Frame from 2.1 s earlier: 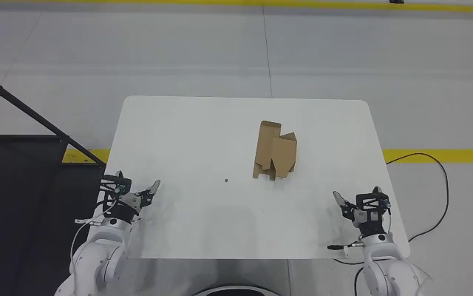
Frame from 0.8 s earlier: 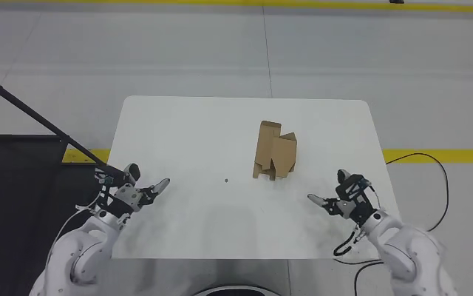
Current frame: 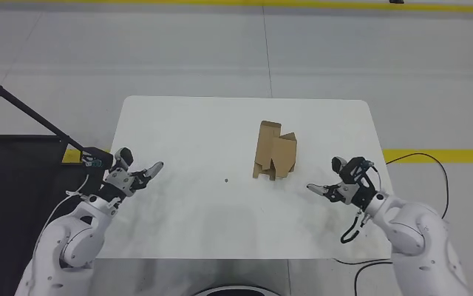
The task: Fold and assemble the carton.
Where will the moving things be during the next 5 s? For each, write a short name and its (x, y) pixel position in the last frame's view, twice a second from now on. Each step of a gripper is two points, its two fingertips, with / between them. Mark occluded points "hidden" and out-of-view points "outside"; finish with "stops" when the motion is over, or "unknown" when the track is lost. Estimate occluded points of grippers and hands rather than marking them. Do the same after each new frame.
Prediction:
robot's left gripper: (126, 150)/(164, 166) (139, 147)/(173, 165) (141, 149)/(175, 167) (141, 150)/(174, 171) (141, 150)/(174, 171) (141, 150)/(174, 171) (141, 150)/(174, 171) (141, 150)/(174, 171) (141, 150)/(174, 171) (140, 149)/(172, 169) (144, 151)/(175, 170)
robot's right gripper: (306, 188)/(334, 159) (299, 168)/(318, 150) (297, 163)/(315, 148) (292, 162)/(310, 154) (285, 158)/(303, 156) (280, 157)/(298, 156) (279, 157)/(292, 157) (284, 157)/(285, 157) (283, 157)/(283, 157) (282, 157)/(282, 157) (284, 161)/(285, 161)

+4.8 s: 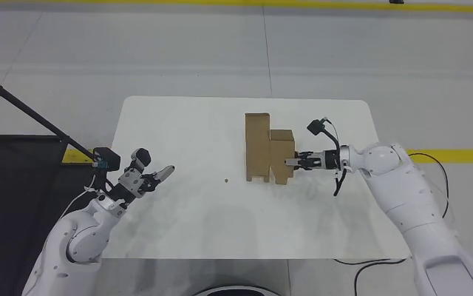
brown cardboard carton: (268, 150) (264, 154) (259, 157) (256, 159) (255, 161) (254, 162) (253, 160) (252, 159) (248, 164) (241, 168) (238, 169)
robot's left gripper: (144, 151)/(175, 170) (148, 152)/(177, 173) (170, 151)/(192, 182) (170, 150)/(192, 180) (170, 150)/(192, 180) (170, 150)/(192, 180) (166, 145)/(188, 172) (183, 145)/(195, 173) (191, 149)/(201, 178) (211, 155)/(216, 185) (222, 163)/(223, 182)
robot's right gripper: (284, 161)/(284, 161) (284, 161)/(284, 161) (276, 168)/(276, 168) (275, 172)/(275, 172) (273, 175)/(273, 175) (274, 176)/(274, 175) (272, 175)/(272, 175) (272, 174)/(272, 173) (268, 178)/(268, 178) (262, 181)/(262, 181) (261, 181)/(261, 181)

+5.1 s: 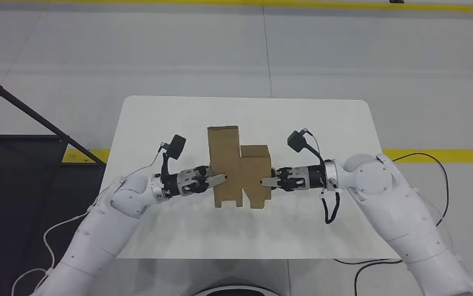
brown cardboard carton: (238, 169) (237, 169) (236, 167) (237, 167) (238, 166) (238, 170) (238, 175) (238, 180) (238, 182) stops
robot's left gripper: (225, 167)/(225, 180) (227, 174)/(227, 174) (226, 173)/(226, 173) (227, 172)/(227, 172) (228, 173)/(228, 173) (226, 167)/(225, 173) (208, 150)/(199, 164) (216, 150)/(210, 163) (217, 151)/(214, 157) (216, 153)/(216, 153) (215, 152)/(215, 152)
robot's right gripper: (260, 181)/(260, 181) (260, 183)/(261, 180) (281, 181)/(270, 167) (269, 182)/(264, 168) (255, 177)/(255, 170) (255, 173)/(255, 172) (257, 181)/(257, 181) (254, 185)/(254, 185) (254, 187)/(254, 186) (254, 187)/(254, 186) (264, 196)/(263, 172)

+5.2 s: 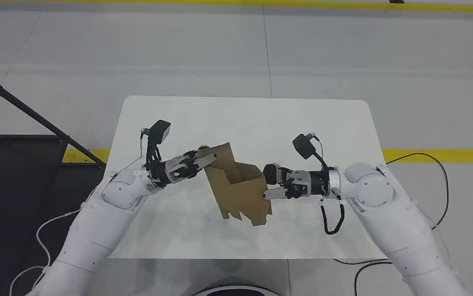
robot's left gripper: (216, 154)/(216, 154) (218, 151)/(218, 151) (223, 150)/(222, 151) (225, 150)/(225, 150) (226, 150)/(226, 150) (228, 151)/(228, 151) (227, 148)/(227, 148) (221, 143)/(221, 143) stops
robot's right gripper: (265, 197)/(264, 172) (259, 204)/(260, 175) (247, 211)/(251, 179) (237, 219)/(243, 183) (234, 219)/(241, 183) (229, 214)/(241, 180) (230, 210)/(243, 176) (244, 207)/(253, 173) (245, 211)/(254, 177) (231, 213)/(243, 179) (224, 212)/(236, 179)

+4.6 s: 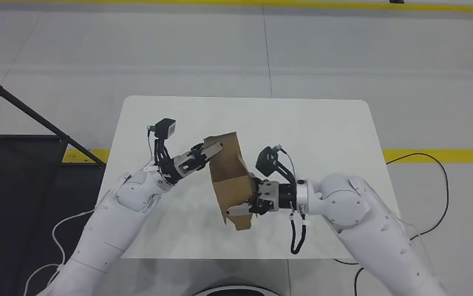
brown cardboard carton: (230, 180) (230, 179) (229, 177) (221, 171) (217, 164) (218, 156) (224, 151) (226, 148) (228, 146) stops
robot's left gripper: (222, 143)/(222, 143) (223, 143)/(223, 143) (218, 140)/(218, 140) (205, 132)/(205, 132) (200, 127)/(199, 127) (198, 120)/(198, 120) (204, 116)/(204, 116) (205, 115)/(205, 115) stops
robot's right gripper: (229, 213)/(241, 180) (224, 212)/(236, 179) (236, 208)/(246, 175) (256, 197)/(261, 169) (276, 195)/(272, 166) (273, 191)/(273, 165) (259, 185)/(262, 161) (253, 174)/(256, 159) (246, 174)/(248, 162) (245, 169)/(246, 161) (246, 164)/(246, 164)

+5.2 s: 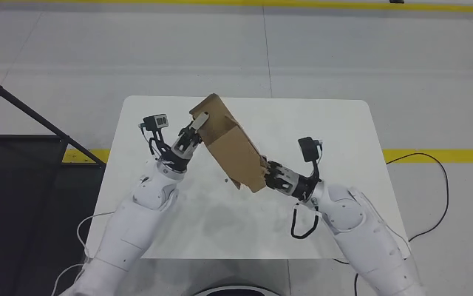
brown cardboard carton: (230, 144) (247, 147) (243, 174) (242, 189) (241, 192) (246, 196) (248, 194) (247, 192) (244, 195) stops
robot's left gripper: (208, 111)/(204, 112) (190, 111)/(172, 121) (173, 121)/(152, 133) (180, 138)/(161, 151) (188, 144)/(173, 158) (202, 162)/(188, 173) (202, 173)/(193, 186) (208, 179)/(199, 192) (215, 184)/(208, 197) (219, 188)/(213, 202) (221, 187)/(214, 199)
robot's right gripper: (248, 163)/(248, 163) (264, 165)/(264, 165) (265, 186)/(265, 186) (267, 197)/(267, 197) (265, 198)/(265, 198) (272, 202)/(272, 202) (273, 198)/(273, 198) (269, 199)/(269, 198) stops

